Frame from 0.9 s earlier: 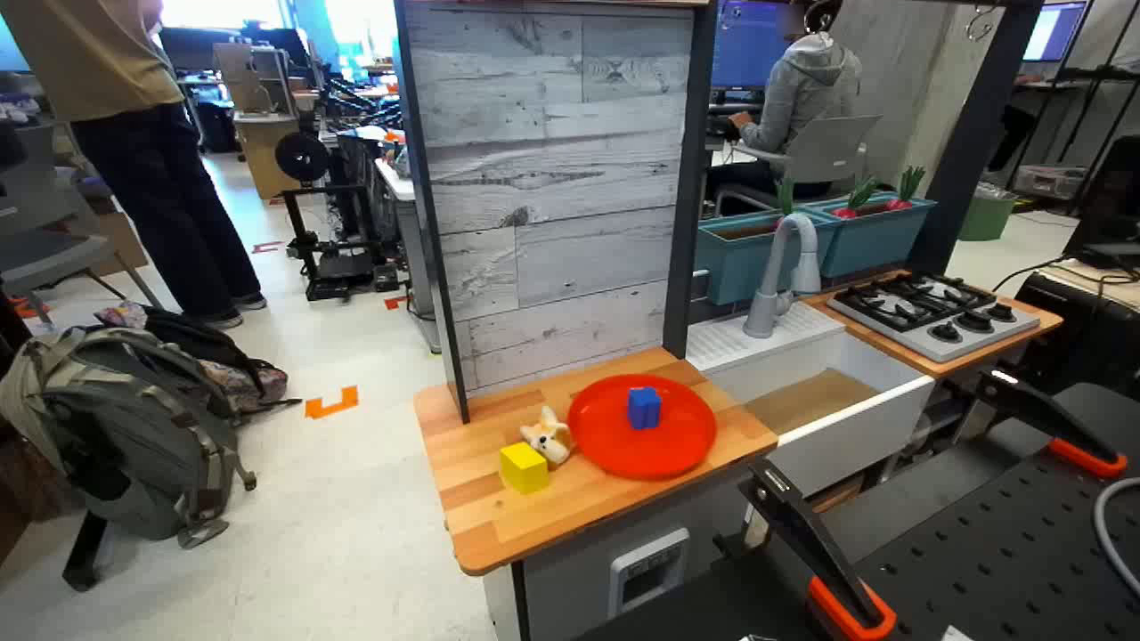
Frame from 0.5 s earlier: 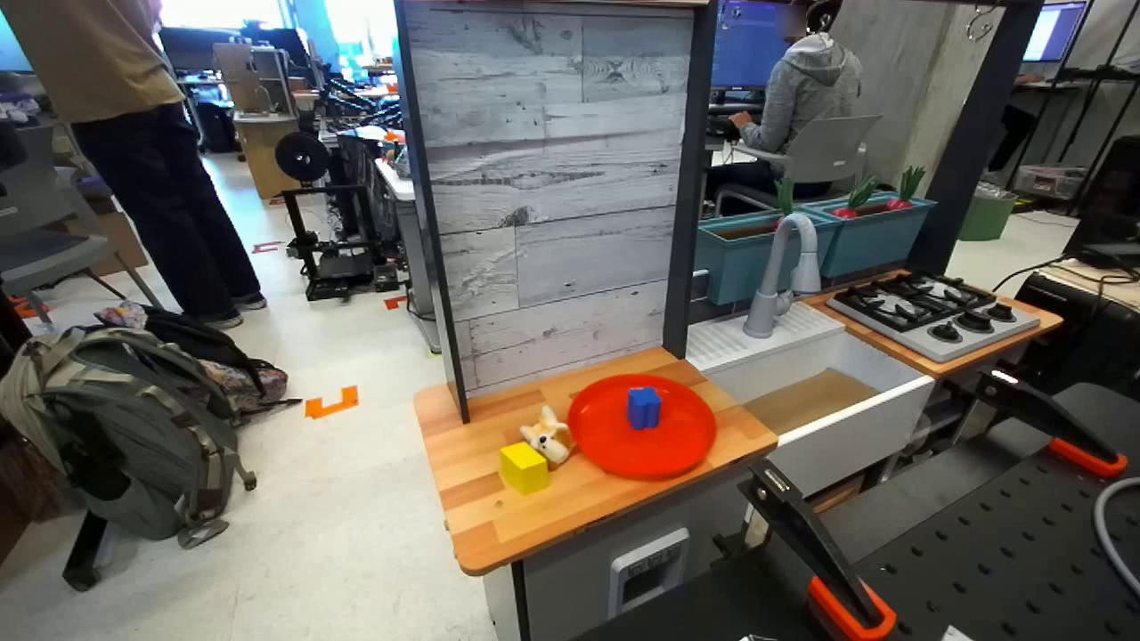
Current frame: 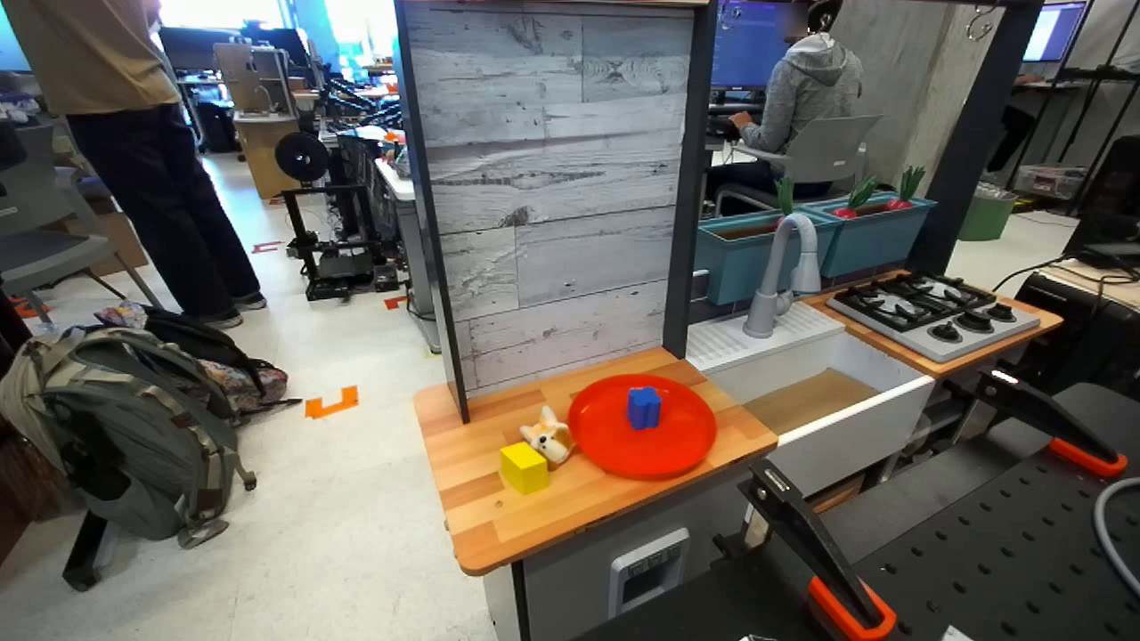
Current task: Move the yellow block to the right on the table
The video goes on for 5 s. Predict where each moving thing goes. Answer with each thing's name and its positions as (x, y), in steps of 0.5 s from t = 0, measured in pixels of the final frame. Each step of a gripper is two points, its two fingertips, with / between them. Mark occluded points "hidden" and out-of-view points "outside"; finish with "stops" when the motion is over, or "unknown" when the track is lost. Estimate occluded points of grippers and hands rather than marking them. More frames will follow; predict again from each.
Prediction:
yellow block: (524, 468) (524, 468) (524, 468) (524, 468) (524, 468) (524, 468) (524, 468) (524, 468) (524, 468) (521, 458) (516, 435)
gripper: outside outside outside (777, 181)/(719, 195) (708, 310)/(656, 339) (705, 314)/(653, 344) (676, 355)/(625, 391) (615, 410)/(565, 455) (568, 441)/(517, 488) (538, 468)/(491, 513) (520, 480)/(503, 498)

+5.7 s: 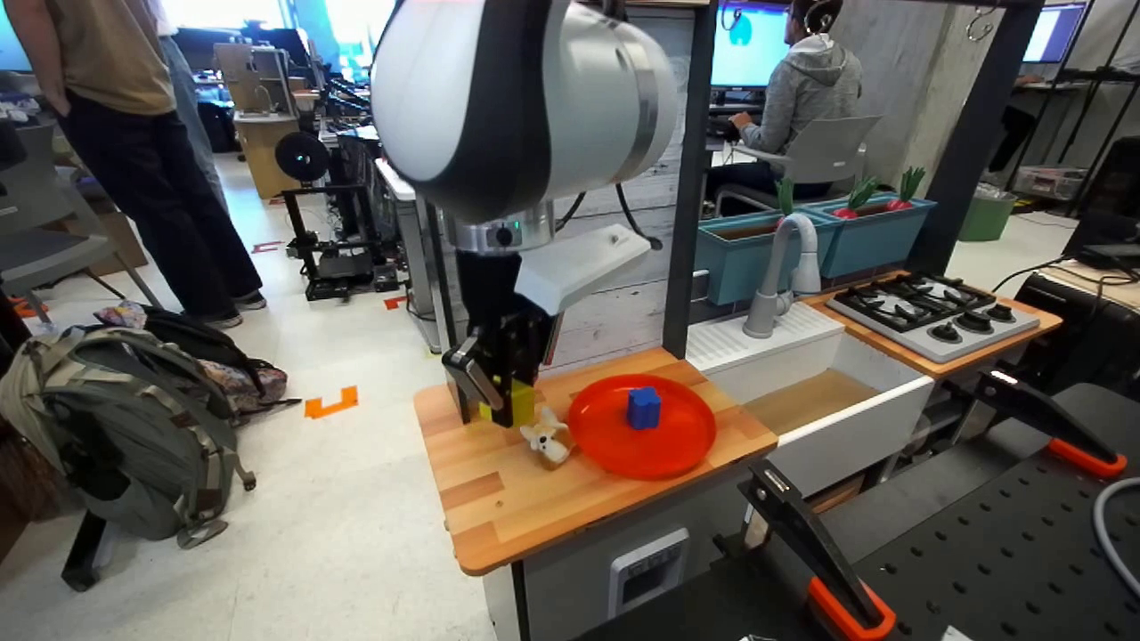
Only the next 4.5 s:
yellow block: (508, 402) (617, 345) (710, 325) (745, 329) (729, 351) (708, 367) (698, 372) (700, 377) stops
gripper: (524, 406)/(506, 421) (635, 348)/(620, 359) (729, 330)/(714, 338) (759, 337)/(745, 344) (738, 363)/(724, 369) (712, 376)/(698, 382) (707, 382)/(693, 388) (712, 380)/(690, 390) (724, 373)/(680, 391) (702, 357)/(657, 376)

